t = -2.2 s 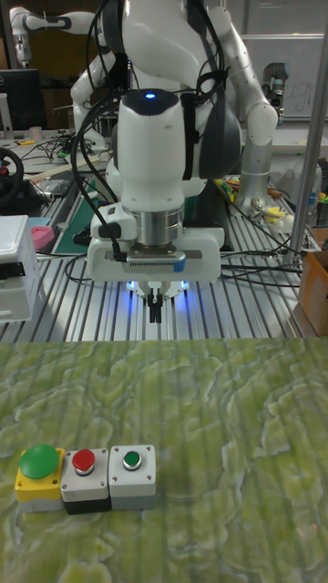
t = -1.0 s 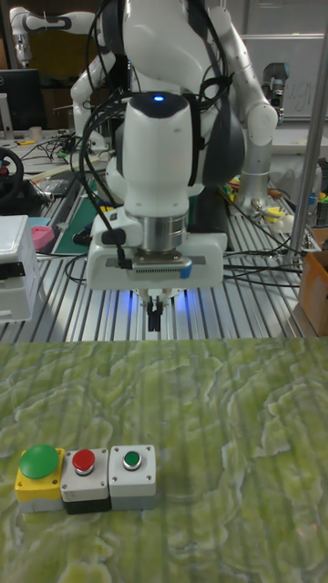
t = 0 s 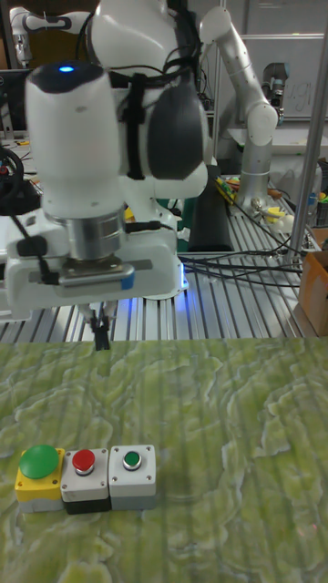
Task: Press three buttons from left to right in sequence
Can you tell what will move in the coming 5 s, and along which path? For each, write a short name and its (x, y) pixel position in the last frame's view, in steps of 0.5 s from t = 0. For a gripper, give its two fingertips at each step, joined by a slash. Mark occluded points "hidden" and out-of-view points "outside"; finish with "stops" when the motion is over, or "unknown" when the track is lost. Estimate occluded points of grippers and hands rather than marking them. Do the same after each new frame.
robot gripper: (99, 349)/(107, 349) (88, 350)/(96, 349) (78, 350)/(85, 350) (67, 351)/(75, 350) (65, 350)/(73, 351) (63, 350)/(71, 351) (56, 371)/(64, 372) (48, 398)/(56, 399) (41, 425)/(48, 426) (38, 434)/(46, 435) (36, 439)/(44, 440)

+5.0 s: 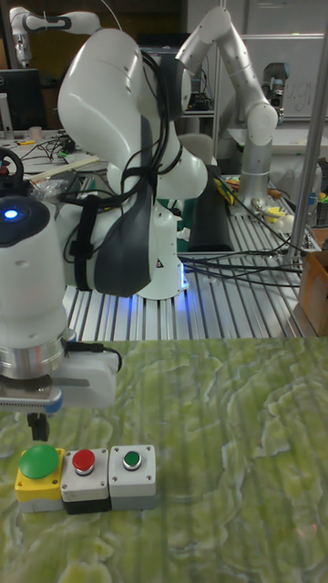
robot gripper: (36, 439)/(44, 440) (34, 447)/(41, 448) (31, 456)/(38, 457) (29, 463)/(37, 464) (30, 472)/(37, 472) (33, 472)/(40, 472) (38, 461)/(45, 461) (44, 450)/(51, 450) (57, 454)/(64, 455) (68, 462)/(75, 463) (72, 469)/(79, 470)

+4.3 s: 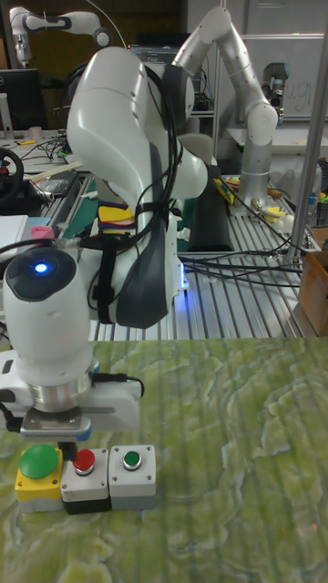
robot gripper: (66, 460)/(73, 460) (70, 466)/(77, 467) (74, 472)/(81, 472) (75, 472)/(81, 472) (79, 466)/(95, 468) (84, 459)/(109, 464) (88, 453)/(122, 459) (93, 447)/(136, 455) (97, 440)/(150, 451) (104, 437)/(164, 449) (124, 446)/(181, 460)

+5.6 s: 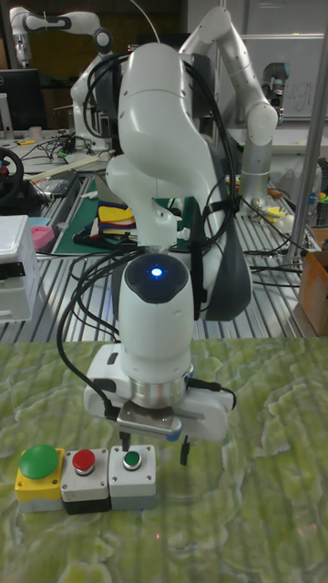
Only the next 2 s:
robot gripper: (126, 450)/(183, 465) (127, 454)/(184, 469) (128, 458)/(185, 473) (129, 462)/(186, 476) (130, 463)/(186, 476)

